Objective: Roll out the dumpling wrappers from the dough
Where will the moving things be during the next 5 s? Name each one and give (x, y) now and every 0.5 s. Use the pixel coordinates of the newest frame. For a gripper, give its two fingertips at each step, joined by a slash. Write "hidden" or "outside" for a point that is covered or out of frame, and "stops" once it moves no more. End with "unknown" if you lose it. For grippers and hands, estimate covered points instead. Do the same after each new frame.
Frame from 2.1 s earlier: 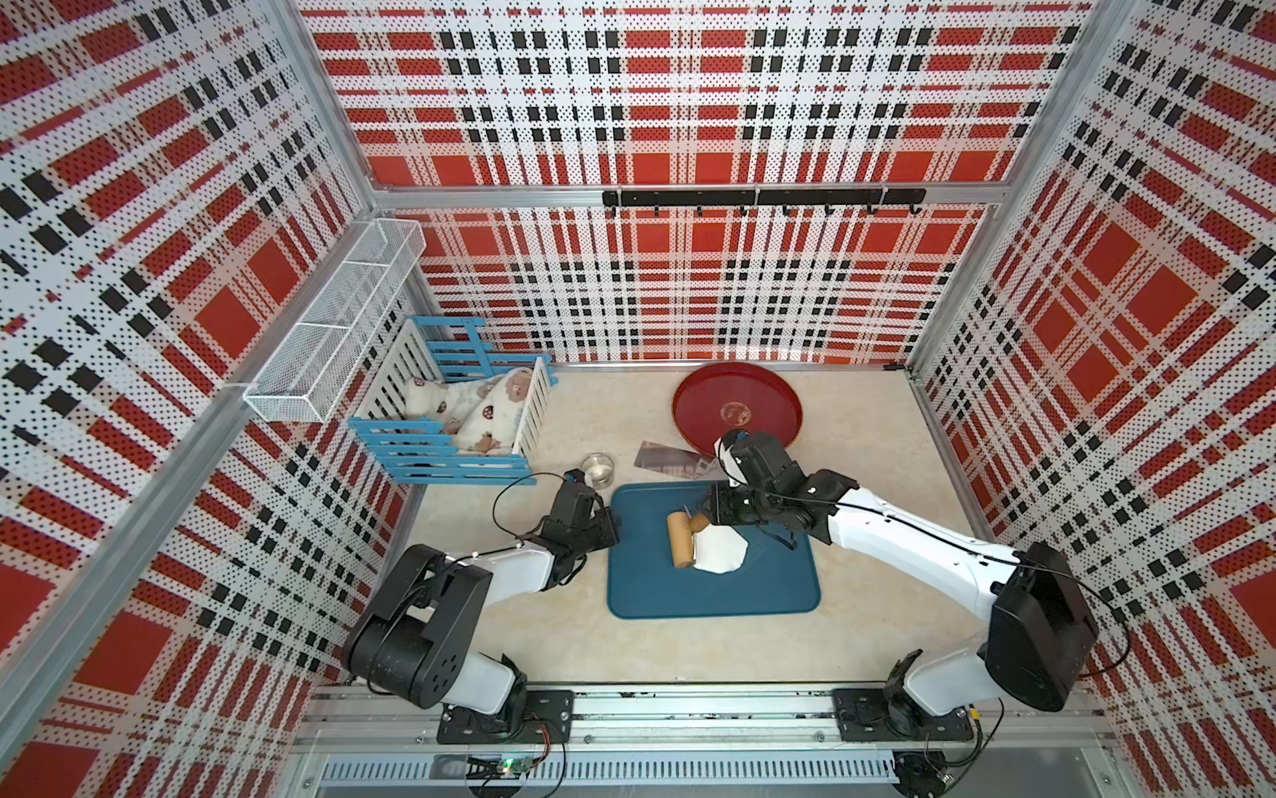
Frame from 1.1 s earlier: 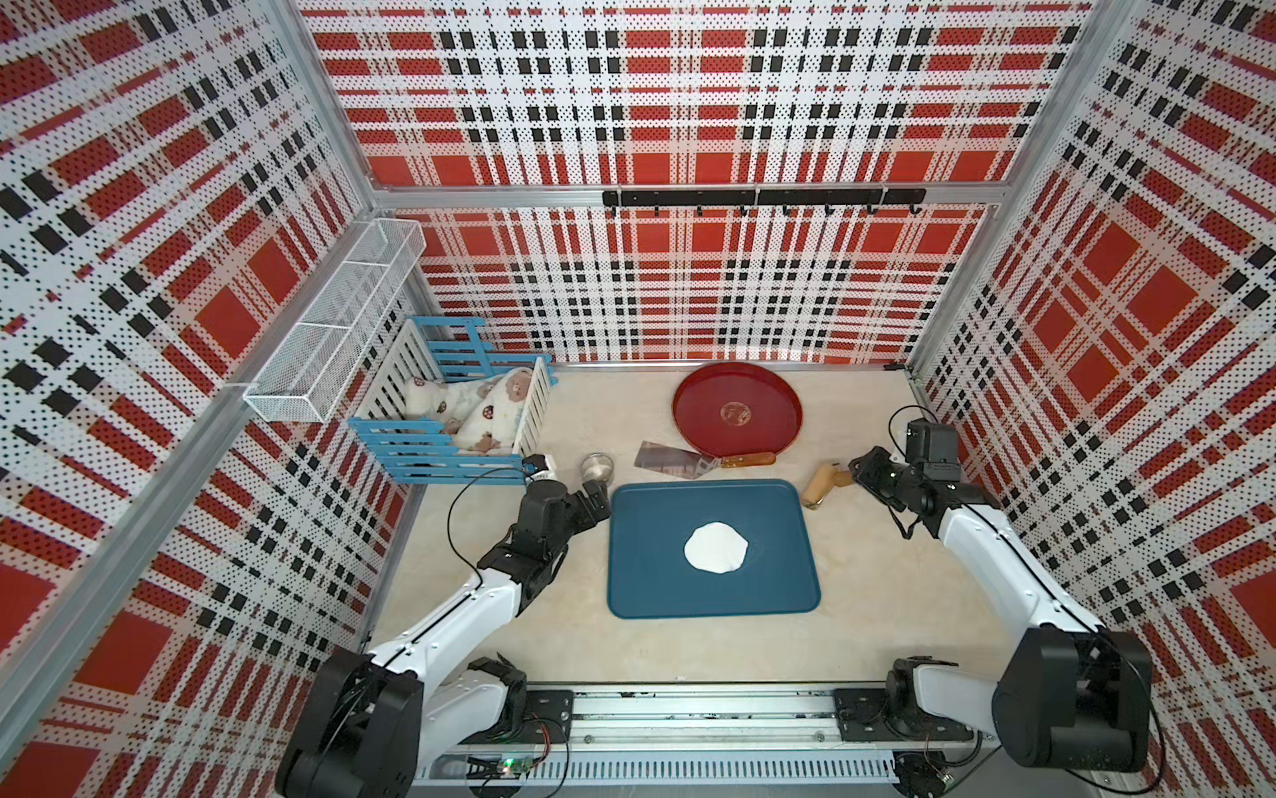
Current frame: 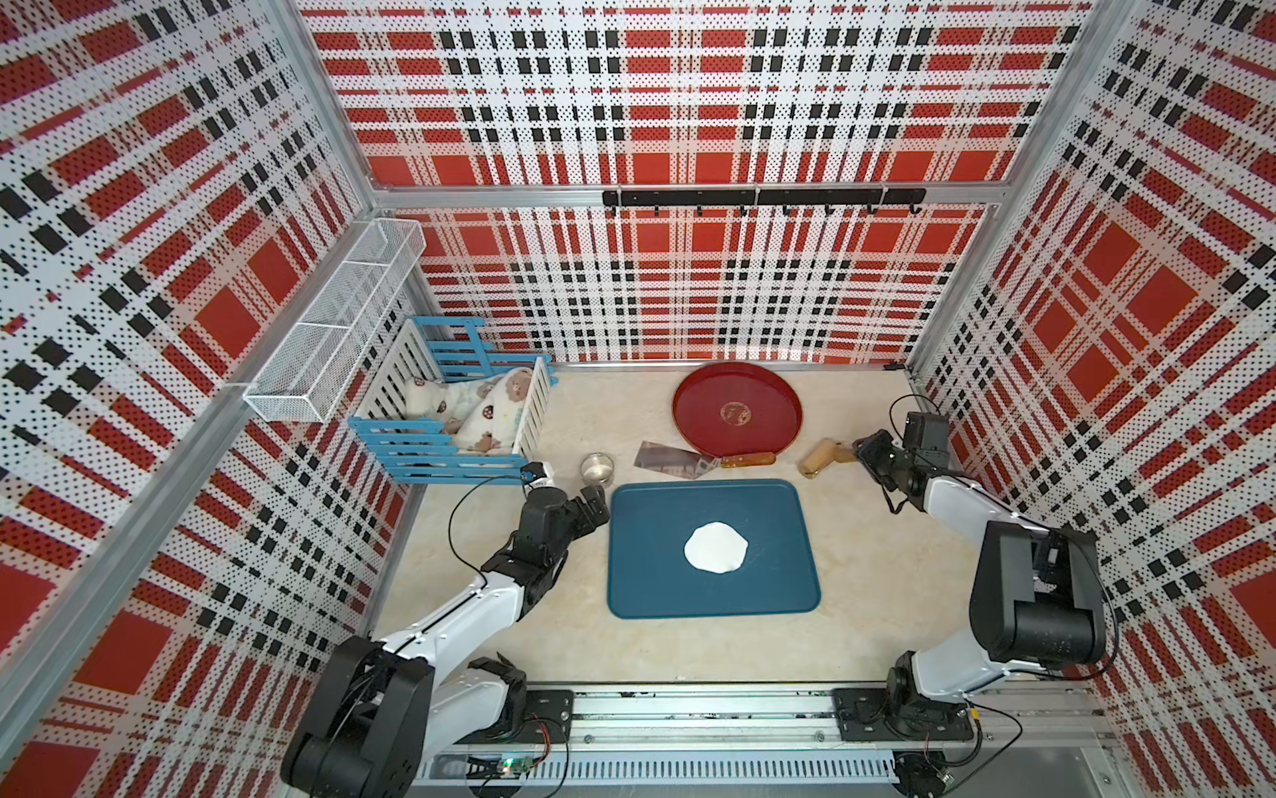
wooden dough roller: (831, 457) (830, 464) (835, 474) (850, 490) (851, 497) (851, 497) (851, 497) hidden hidden hidden hidden
robot's left gripper: (560, 509)/(601, 490) (560, 508)/(600, 489) (559, 507)/(599, 488) (558, 506)/(599, 486) (560, 501)/(601, 481) (553, 489)/(594, 467) (546, 482)/(586, 460) (558, 477)/(581, 464) (570, 471)/(586, 462) (581, 468)/(590, 464) (581, 469)/(586, 467)
robot's right gripper: (856, 443)/(865, 454) (857, 463)/(870, 481) (861, 478)/(877, 499) (885, 492)/(904, 515) (902, 499)/(923, 522) (880, 460)/(909, 480) (774, 473)/(799, 471) (742, 481)/(770, 474) stops

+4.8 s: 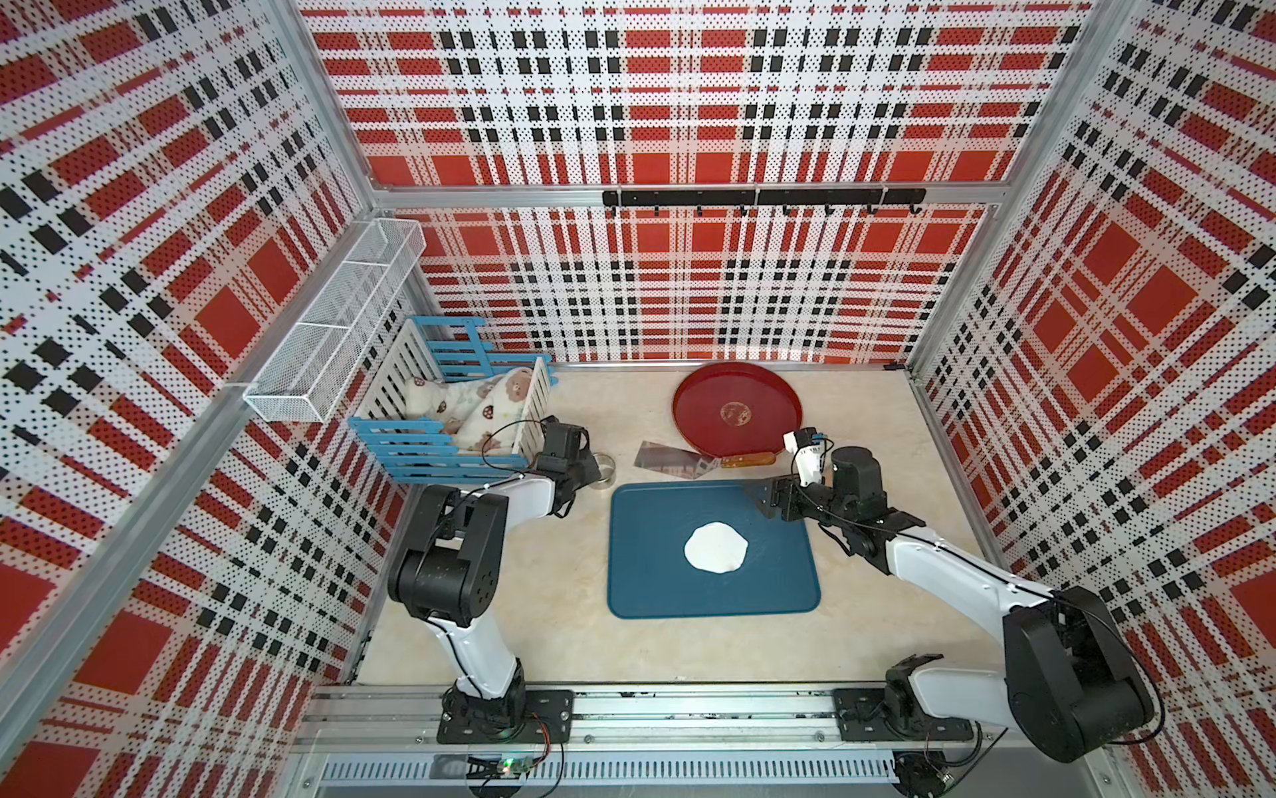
metal ring cutter: (596, 469) (598, 465) (604, 461) (660, 480) (702, 505) (725, 525) (723, 537) stops
robot's left gripper: (580, 469)/(587, 466) (582, 468)/(585, 466) (590, 463)/(592, 462) (645, 478)/(647, 477) (689, 504)/(691, 505) (709, 521)/(711, 521) (706, 525)/(708, 525) stops
robot's right gripper: (743, 487)/(770, 482) (743, 487)/(770, 482) (745, 484)/(775, 479) (753, 478)/(787, 473) (783, 495)/(815, 495) (781, 519)/(805, 523) (742, 528)/(763, 529) (729, 526)/(745, 527) stops

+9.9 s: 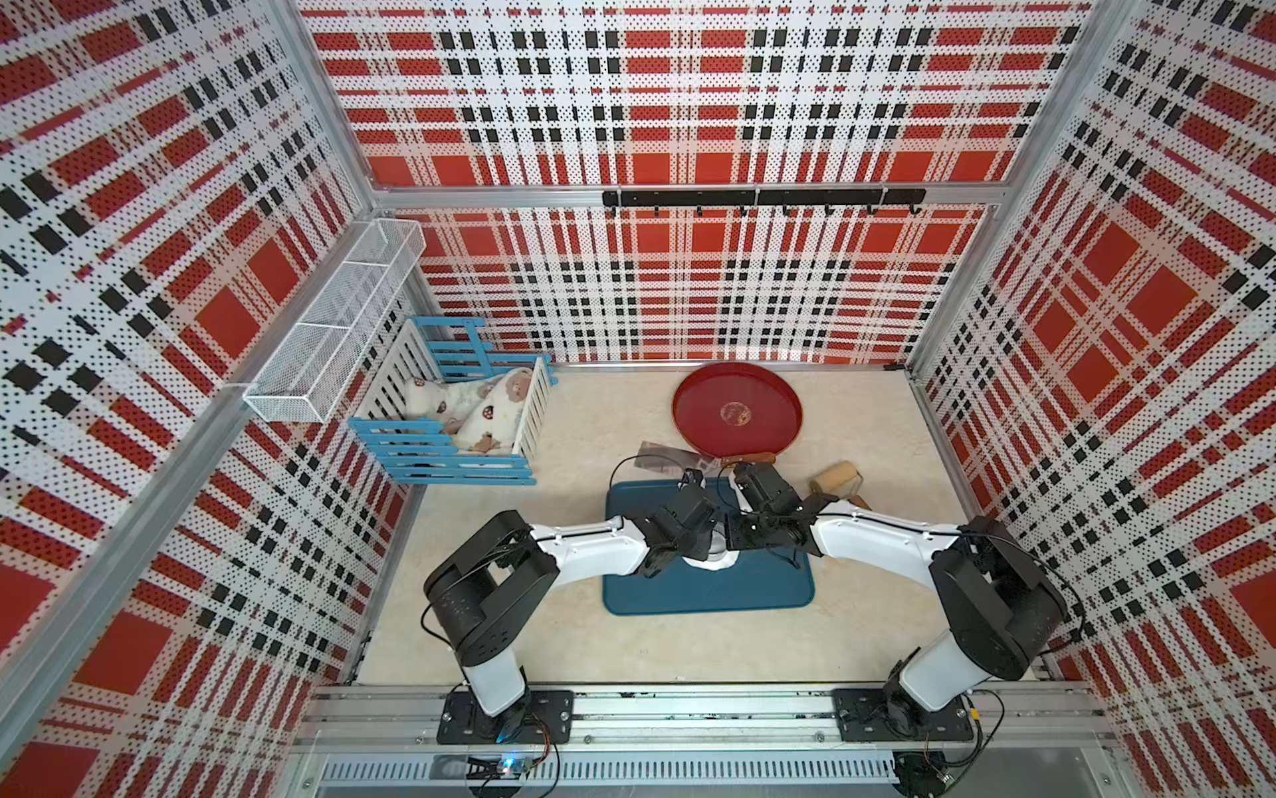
robot's left gripper: (697, 536)/(699, 536) (696, 540)/(698, 540) (696, 537)/(699, 537) (695, 537)/(697, 538) (705, 537)/(707, 537) (699, 538)/(701, 538) (701, 537)/(703, 537) (701, 535)/(703, 536) (700, 539)/(702, 539) (701, 529)/(703, 529) (684, 513)/(687, 513)
robot's right gripper: (726, 535)/(728, 535) (725, 531)/(727, 531) (726, 538)/(728, 537) (725, 536)/(727, 536) (735, 538)/(736, 538) (729, 536)/(731, 536) (731, 538)/(733, 538) (731, 535)/(732, 535) (734, 536)/(736, 536) (735, 527)/(737, 527) (731, 498)/(756, 498)

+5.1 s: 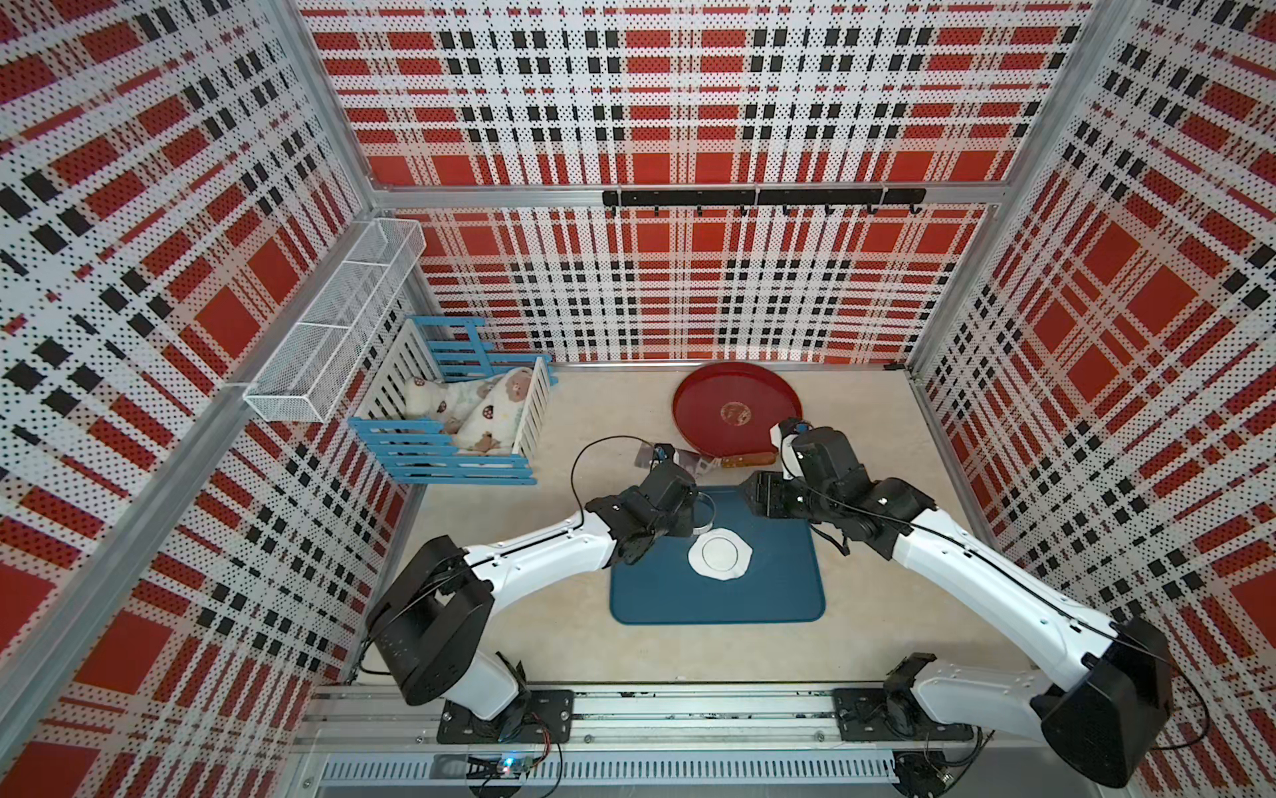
metal ring cutter: (698, 511) (620, 475) (610, 491) (600, 507) (594, 517) hidden hidden hidden hidden hidden hidden
robot's left gripper: (677, 506)/(679, 506) (601, 477)/(603, 477) (569, 496)/(571, 495) (573, 517)/(577, 515) (564, 501)/(609, 486) (630, 494)/(674, 496) stops
robot's right gripper: (741, 489)/(770, 490) (782, 490)/(826, 489) (792, 500)/(836, 500) (791, 501)/(835, 501) (777, 509)/(819, 512) (749, 541)/(786, 550) (731, 547)/(768, 559) (721, 535)/(757, 547) (721, 539)/(758, 552) (713, 537)/(749, 550) (711, 537)/(747, 549)

